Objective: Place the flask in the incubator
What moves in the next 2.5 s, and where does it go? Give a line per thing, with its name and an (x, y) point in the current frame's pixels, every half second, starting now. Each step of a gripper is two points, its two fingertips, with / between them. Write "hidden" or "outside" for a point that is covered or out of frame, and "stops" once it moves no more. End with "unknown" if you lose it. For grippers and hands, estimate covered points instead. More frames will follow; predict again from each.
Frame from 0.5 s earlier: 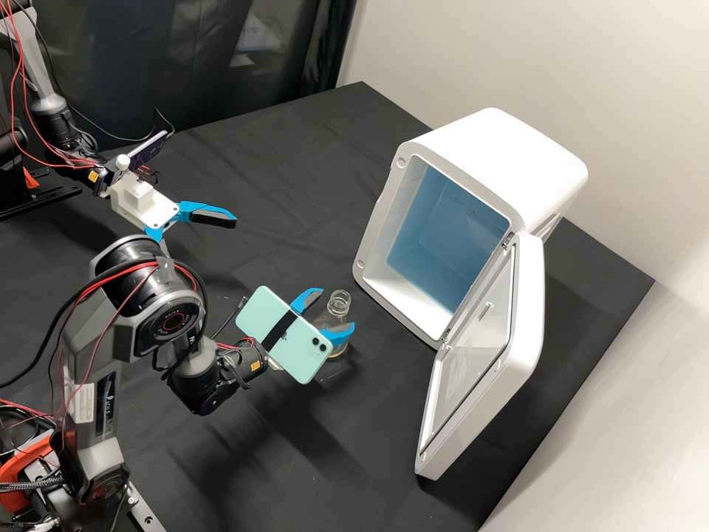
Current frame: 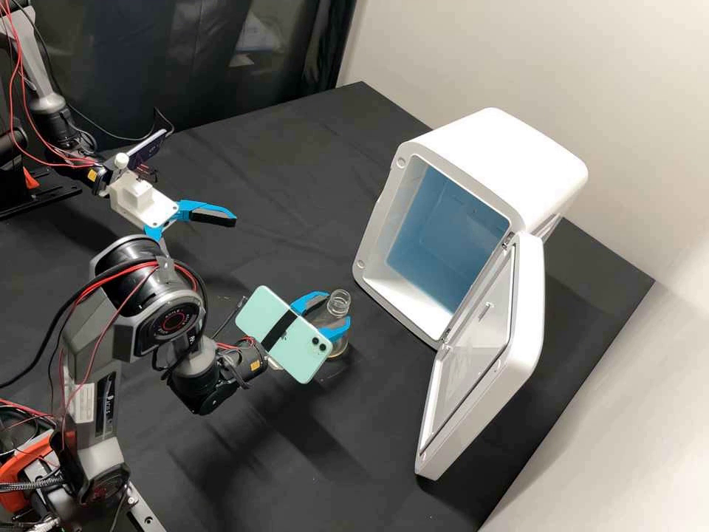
right gripper: (329, 295)/(349, 318) (325, 291)/(350, 318) (325, 281)/(361, 320) (314, 287)/(361, 339) stops

